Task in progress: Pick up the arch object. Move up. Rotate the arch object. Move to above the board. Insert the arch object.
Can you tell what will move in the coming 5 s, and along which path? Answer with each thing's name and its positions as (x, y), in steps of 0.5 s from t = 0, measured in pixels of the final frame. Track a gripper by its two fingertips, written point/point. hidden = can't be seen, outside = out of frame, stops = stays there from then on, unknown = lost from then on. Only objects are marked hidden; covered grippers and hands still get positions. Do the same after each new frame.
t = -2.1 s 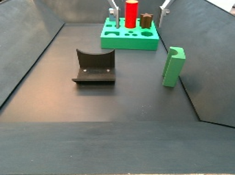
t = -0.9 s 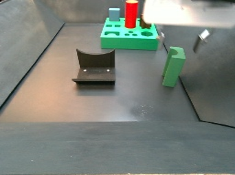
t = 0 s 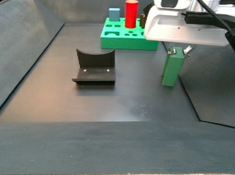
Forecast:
green arch block: (173, 66) (175, 63) (177, 61) (179, 58) (165, 36) (151, 14) (152, 8) (153, 11) (150, 27) (147, 43) (144, 59)
gripper: (166, 62)/(184, 64) (170, 63)/(183, 64) (172, 63)/(185, 65) (174, 54)/(188, 55) (163, 33)/(178, 35) (147, 5)/(162, 6) outside (148, 2)/(163, 2) (144, 27)/(158, 26) (142, 45)/(154, 45) (140, 56)/(152, 56)

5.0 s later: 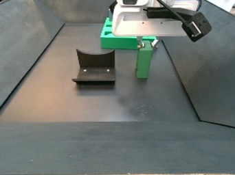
green arch block: (144, 59) (144, 59) (144, 59) (144, 59) (144, 59) (144, 59) (144, 59) (144, 59) (144, 59) (145, 60) (147, 44)
gripper: (140, 56)/(152, 56) (132, 56)/(159, 56) (134, 41)/(162, 41) (135, 35)/(164, 37) (136, 33)/(164, 40) (139, 32)/(161, 42) (143, 31)/(157, 43) (146, 31)/(153, 44) (146, 42)/(151, 55) (145, 56)/(147, 64) (146, 45)/(149, 51)

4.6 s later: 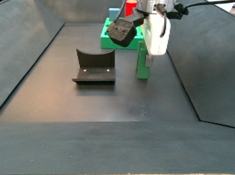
green arch block: (145, 60) (148, 40) (152, 21) (155, 6) hidden hidden hidden hidden hidden hidden hidden
gripper: (145, 56)/(147, 63) (147, 42)/(149, 48) (152, 18)/(154, 24) outside outside outside outside outside outside outside outside

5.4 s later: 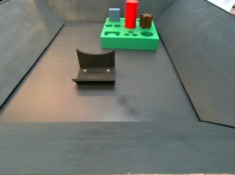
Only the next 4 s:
green arch block: hidden hidden (110, 8) (111, 16) (112, 20) (113, 20) (113, 20) (114, 25) (116, 31)
gripper: outside outside (104, 8)/(114, 9) (105, 19)/(114, 19) (109, 19)/(118, 20) (108, 19)/(117, 20) (107, 19)/(117, 20) (113, 22)/(123, 22) (111, 31)/(120, 32)

